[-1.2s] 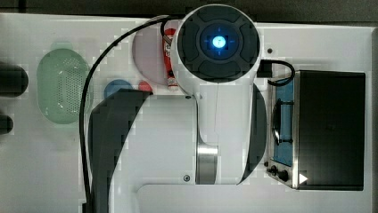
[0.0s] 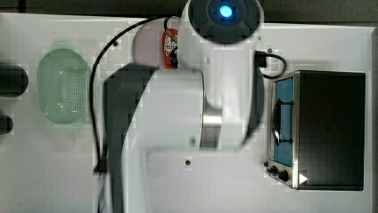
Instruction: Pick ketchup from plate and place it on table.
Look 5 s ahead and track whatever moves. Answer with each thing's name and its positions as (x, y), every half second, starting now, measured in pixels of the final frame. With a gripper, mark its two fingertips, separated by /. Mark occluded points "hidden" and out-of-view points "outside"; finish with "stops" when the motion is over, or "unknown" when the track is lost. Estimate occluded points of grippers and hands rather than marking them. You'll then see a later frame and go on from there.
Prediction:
red ketchup bottle: (172, 57) (172, 57) (172, 57) (172, 57) (172, 57) (172, 55) hidden hidden hidden (208, 112) (200, 124)
gripper: (211, 97)/(183, 71) (200, 89)/(176, 73) (192, 69)/(167, 62) (186, 68)/(162, 66) (185, 69)/(163, 68) (183, 62)/(167, 62) (180, 62)/(162, 60) (190, 58)/(167, 55) (221, 91)/(197, 84) (216, 128)/(197, 122) (209, 137)/(192, 132)

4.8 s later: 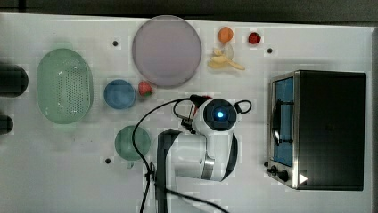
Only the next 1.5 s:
gripper: (210, 133)/(193, 127) (212, 138)/(189, 131) (217, 118)/(190, 105) (222, 127)/(188, 100)

